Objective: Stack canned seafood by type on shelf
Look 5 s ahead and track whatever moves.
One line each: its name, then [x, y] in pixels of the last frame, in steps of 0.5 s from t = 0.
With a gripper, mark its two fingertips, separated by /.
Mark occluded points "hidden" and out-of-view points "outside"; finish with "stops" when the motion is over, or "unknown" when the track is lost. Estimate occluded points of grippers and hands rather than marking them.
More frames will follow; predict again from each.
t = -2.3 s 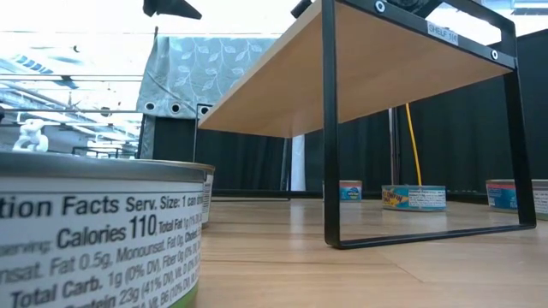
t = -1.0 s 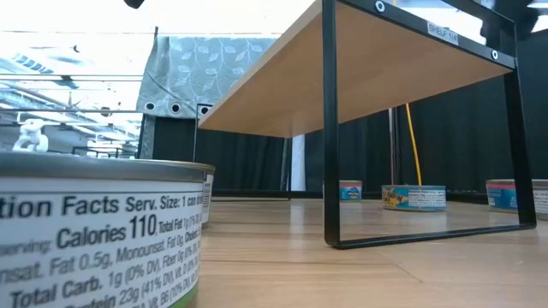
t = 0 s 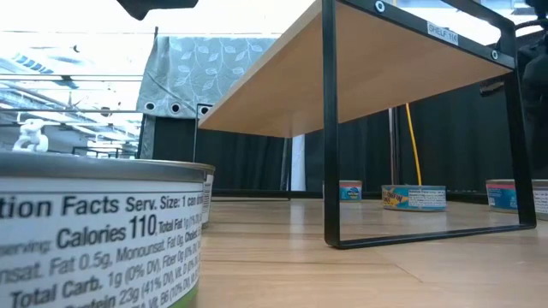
white and green can: [546, 200] [546, 200] [546, 200] [535, 190] hidden hidden hidden hidden hidden hidden hidden
robot's left gripper: [195, 0]/outside [196, 2]/outside [196, 2]/outside [195, 4]/outside [193, 8]/outside [191, 13]/outside [189, 18]/outside [190, 16]/outside [190, 15]/outside stops
robot's right gripper: [536, 179]/[536, 179] [537, 194]/[537, 194] [519, 198]/[519, 198] [497, 198]/[497, 198] [505, 220]/[505, 220] [496, 196]/[496, 196] outside outside outside outside outside

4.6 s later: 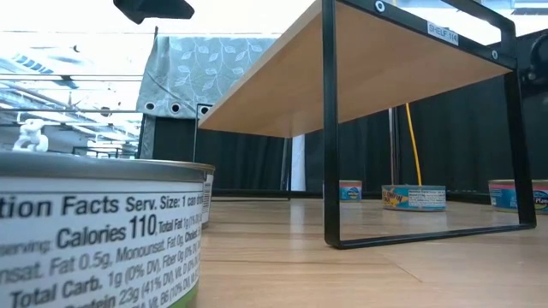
robot's right gripper: outside outside outside outside outside outside outside outside outside/[546, 117] outside/[546, 151] outside

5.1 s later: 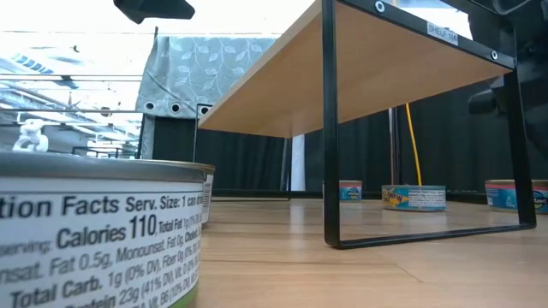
pink and blue can: [521, 196] [521, 196] [521, 196] [518, 196] [512, 196] stops
robot's left gripper: [192, 12]/outside [192, 12]/outside [192, 12]/outside [192, 12]/outside [192, 12]/outside [194, 12]/outside outside outside outside outside outside
robot's right gripper: outside outside outside outside outside [541, 105]/[520, 105] outside outside outside outside outside

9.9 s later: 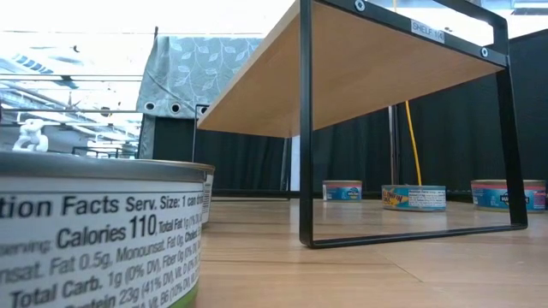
robot's right gripper: outside outside outside outside [285, 81]/[282, 72] [279, 89]/[275, 79] [279, 91]/[274, 76] [276, 91]/[271, 77] [281, 87]/[276, 72] [285, 86]/[278, 69] [297, 70]/[294, 52]

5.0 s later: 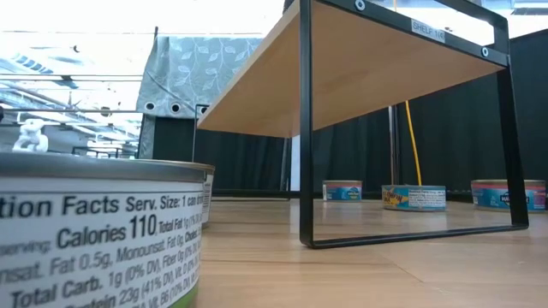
robot's right gripper: [297, 70]/[294, 52] [366, 45]/[369, 41] [484, 73]/[481, 80] outside outside outside outside outside outside outside outside

